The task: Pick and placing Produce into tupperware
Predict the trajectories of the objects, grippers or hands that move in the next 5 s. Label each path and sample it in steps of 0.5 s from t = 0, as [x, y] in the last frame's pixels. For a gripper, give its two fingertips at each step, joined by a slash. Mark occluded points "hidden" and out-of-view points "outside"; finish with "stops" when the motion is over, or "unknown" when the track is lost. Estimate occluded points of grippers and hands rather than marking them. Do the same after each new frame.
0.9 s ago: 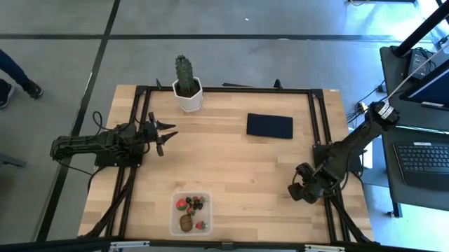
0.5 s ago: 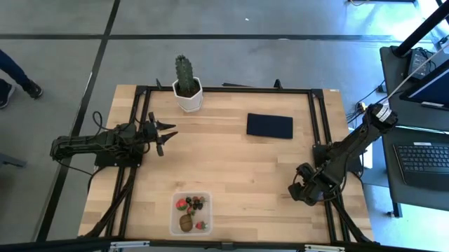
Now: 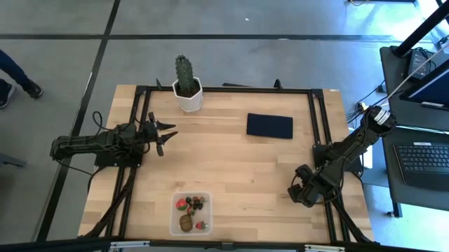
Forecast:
robot's right gripper: [299, 193]/[309, 188] [298, 194]/[308, 189] [299, 193]/[308, 188] [301, 192]/[306, 189] [302, 192]/[304, 190] [299, 192]/[301, 191] [259, 190]/[260, 188] [221, 182]/[221, 180] [201, 207]/[200, 204] [199, 212]/[198, 209] [199, 210]/[196, 202]

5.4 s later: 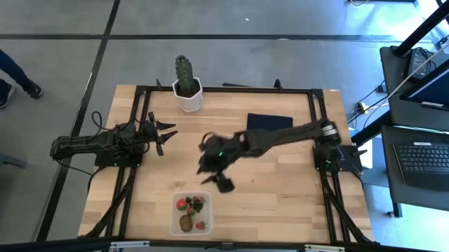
robot's right gripper: [202, 186]/[198, 177] [244, 143]/[244, 134] [267, 131]/[269, 123] [279, 123]/[282, 116] [282, 121]/[286, 115] stops

